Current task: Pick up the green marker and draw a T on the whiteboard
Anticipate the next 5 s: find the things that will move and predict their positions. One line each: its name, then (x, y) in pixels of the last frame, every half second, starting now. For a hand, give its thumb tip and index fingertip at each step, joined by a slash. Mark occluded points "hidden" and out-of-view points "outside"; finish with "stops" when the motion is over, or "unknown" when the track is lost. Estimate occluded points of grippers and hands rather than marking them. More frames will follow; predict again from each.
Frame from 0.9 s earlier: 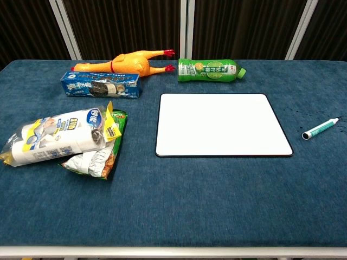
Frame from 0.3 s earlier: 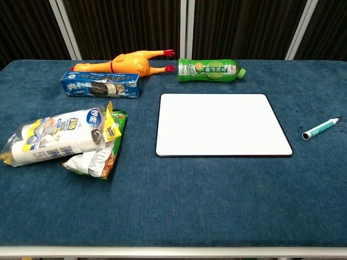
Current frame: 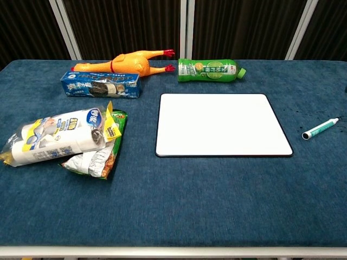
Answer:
green and white marker: (320, 128) (320, 128) (320, 128) (320, 129) (314, 118) (266, 80) (220, 92) (209, 101) (208, 104) (208, 100) (213, 93)
right robot hand: outside (320, 134)/(309, 121) (319, 138)/(311, 126) (316, 137)/(311, 129) (307, 123)/(303, 115) (267, 75)/(268, 68) (221, 83)/(223, 78) (209, 93)/(213, 88) (208, 96)/(211, 91) (206, 92)/(209, 87) (211, 84)/(214, 79)

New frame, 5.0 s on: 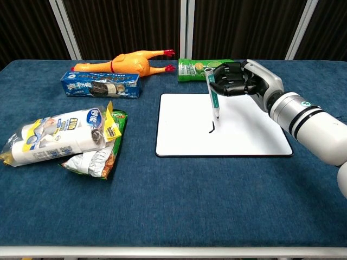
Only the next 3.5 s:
green and white marker: (213, 93) (195, 96) (194, 94) (209, 96) (212, 95) (235, 82) (296, 80) (320, 103)
right robot hand: (211, 84)/(214, 79) (192, 88)/(195, 82) (191, 87)/(195, 81) (206, 90)/(209, 84) (210, 88)/(213, 82) (233, 77)/(236, 71) (291, 84)/(289, 75) (316, 109)/(311, 101)

